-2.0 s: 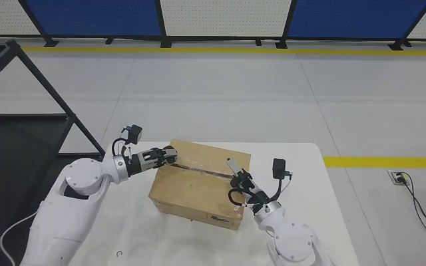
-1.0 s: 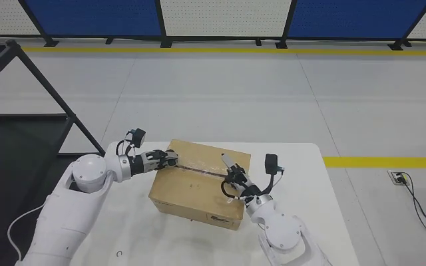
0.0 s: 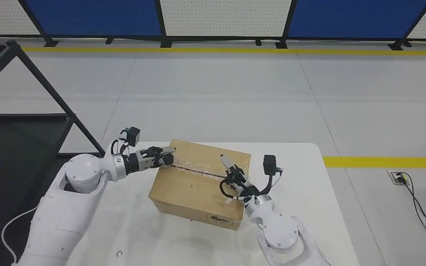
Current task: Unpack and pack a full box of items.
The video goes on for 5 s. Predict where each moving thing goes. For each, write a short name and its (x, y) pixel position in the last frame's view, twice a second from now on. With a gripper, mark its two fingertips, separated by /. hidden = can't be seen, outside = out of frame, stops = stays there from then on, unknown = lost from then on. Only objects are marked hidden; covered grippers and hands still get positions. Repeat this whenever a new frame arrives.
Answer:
robot's left gripper: (172, 157)/(175, 147) (173, 153)/(174, 143) (192, 157)/(192, 156) (189, 160)/(189, 159) (175, 149)/(175, 149) (161, 157)/(157, 147) (142, 154)/(130, 131) (159, 168)/(151, 142) (155, 164)/(143, 140) (163, 170)/(155, 145) (154, 162)/(139, 138)
robot's right gripper: (221, 155)/(231, 175) (221, 156)/(231, 176) (224, 158)/(233, 178) (225, 157)/(233, 177) (223, 155)/(231, 174) (212, 151)/(225, 168) (210, 138)/(219, 160) (208, 134)/(219, 158) (197, 132)/(209, 157) (186, 136)/(199, 161) (177, 148)/(181, 154)

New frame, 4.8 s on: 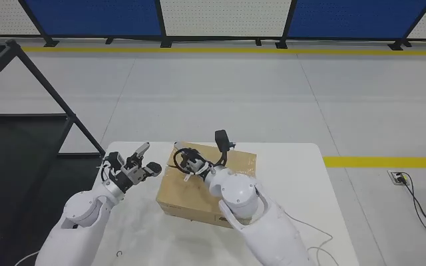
robot's left gripper: (159, 167)/(147, 142) (154, 160)/(137, 136) (154, 160)/(137, 136) (154, 160)/(137, 136) (154, 160)/(137, 136) (154, 160)/(137, 136) (154, 160)/(137, 136) (154, 160)/(137, 136) (145, 161)/(125, 138) stops
robot's right gripper: (175, 141)/(186, 159) (182, 158)/(182, 158) (188, 165)/(188, 165) (198, 165)/(199, 165) (215, 168)/(215, 169) (232, 171)/(232, 171) (252, 173)/(252, 173) (254, 173)/(255, 173) (213, 165)/(214, 166) (194, 166)/(194, 166) (181, 162)/(182, 162)

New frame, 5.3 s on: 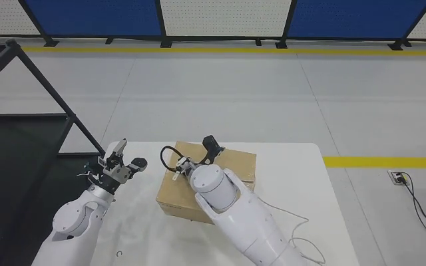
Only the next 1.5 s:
robot's right gripper: (180, 160)/(180, 160) (197, 163)/(197, 163) (230, 167)/(230, 167) (263, 174)/(263, 174)

